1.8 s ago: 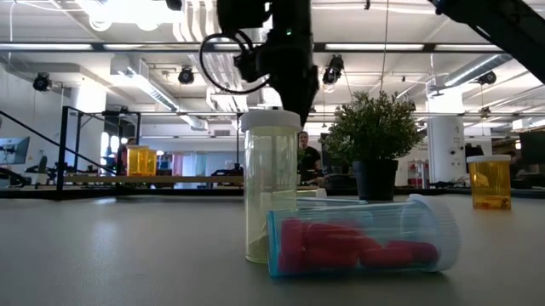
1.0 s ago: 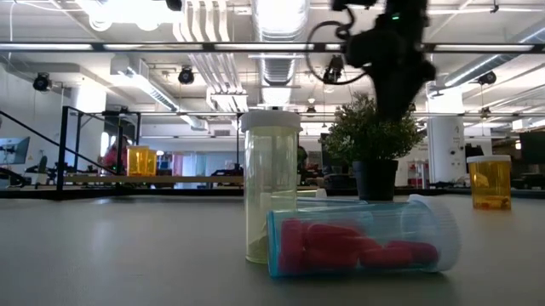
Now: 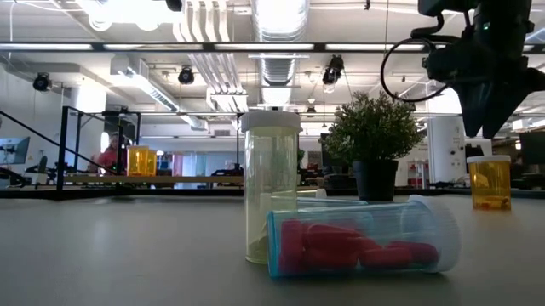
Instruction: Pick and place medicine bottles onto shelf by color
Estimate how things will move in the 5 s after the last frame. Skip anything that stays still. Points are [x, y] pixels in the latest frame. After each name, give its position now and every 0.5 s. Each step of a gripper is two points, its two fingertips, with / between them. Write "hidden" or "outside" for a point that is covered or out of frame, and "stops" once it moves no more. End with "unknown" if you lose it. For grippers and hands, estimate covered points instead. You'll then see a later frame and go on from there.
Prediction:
orange pill bottle with white cap: [490, 183] [490, 183] [490, 183] [490, 183] [479, 173] [465, 161] [368, 141] [312, 153] [288, 173] [285, 179] hidden
robot's right gripper: [460, 151]/[476, 155] [460, 162]/[476, 163] [467, 163]/[490, 167] [466, 179]/[488, 178] [462, 197]/[479, 193] [436, 171]/[454, 173] [343, 146]/[360, 153] [287, 156]/[307, 161] [268, 181]/[285, 180] [270, 184]/[284, 182] [266, 184]/[279, 181]

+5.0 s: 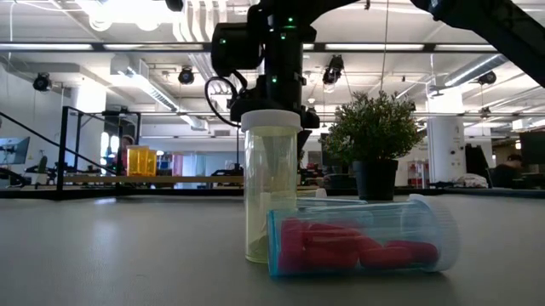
robot's right gripper: [266, 184]/[279, 181] [267, 183]/[280, 179] [268, 184]/[281, 180] [267, 183]/[280, 180] [273, 169]/[290, 166] [297, 84]/[312, 93] [336, 50]/[356, 64] [335, 108]/[343, 119] [311, 166]/[319, 168] [308, 173]/[317, 176] [295, 222]/[307, 219]

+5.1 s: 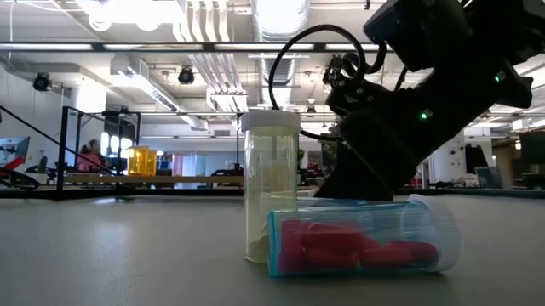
small pale yellow pill bottle: [299, 200] [299, 200] [317, 196] [382, 166] [478, 157] [534, 167] [522, 184] [521, 185] [510, 185] [507, 185] [505, 185]
robot's right gripper: [292, 223]/[305, 220] [281, 222]/[291, 220] [298, 217]/[305, 215] [384, 179]/[386, 181] [482, 173]/[480, 173] [543, 188]/[535, 188] [529, 206]/[521, 206] [520, 209]/[513, 208] [511, 209]/[502, 207] [492, 187]/[485, 187] [491, 193]/[485, 192]

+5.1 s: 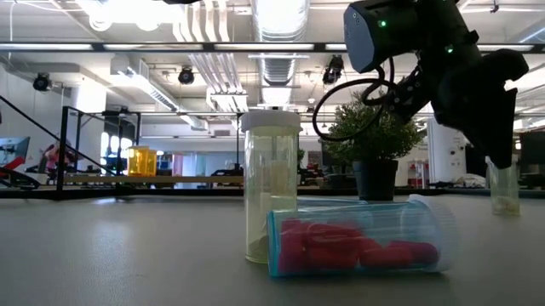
small pale yellow pill bottle: [504, 184] [502, 184] [438, 181] [373, 178] [346, 180] [318, 174] hidden hidden hidden hidden hidden
robot's right gripper: [489, 194]/[483, 193] [486, 193]/[483, 192] [409, 176]/[416, 179] [356, 183]/[363, 185] [329, 190]/[336, 190] [298, 177]/[305, 178] [287, 178]/[295, 178] [266, 175]/[275, 176] stops

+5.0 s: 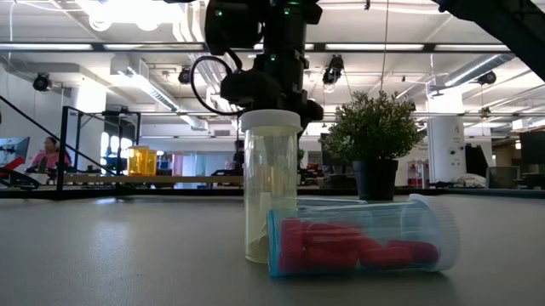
robot's left gripper: outside outside outside outside outside [294, 11]/outside [292, 21]/outside [283, 49]/[295, 17] [281, 53]/[293, 23] [278, 98]/[296, 81] [281, 113]/[295, 107]
robot's right gripper: [264, 175]/[273, 176] [261, 177]/[272, 177] [263, 161]/[277, 162] [299, 110]/[308, 113] [346, 71]/[354, 73] [414, 87]/[420, 92] [415, 64]/[410, 81] [416, 55]/[408, 78] [422, 72]/[413, 96] [423, 77]/[414, 102] [423, 77]/[414, 102]

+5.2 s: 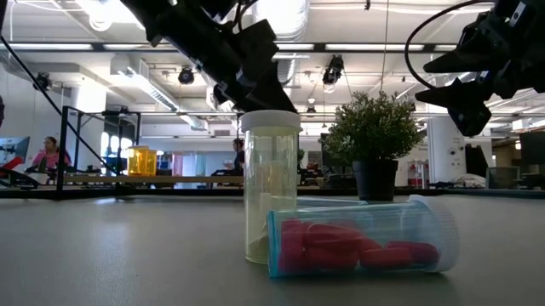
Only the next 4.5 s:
orange pill bottle with white cap: hidden hidden hidden hidden hidden hidden [244, 129] [205, 133] [157, 143] [140, 153]
robot's left gripper: [278, 117]/[291, 113] [266, 132]/[281, 129] [265, 145]/[285, 143] [267, 165]/[287, 167] [264, 169]/[282, 170] [269, 168]/[281, 168] [264, 133]/[276, 129] [199, 115]/[213, 112] [152, 129]/[167, 129] [125, 144]/[142, 146]

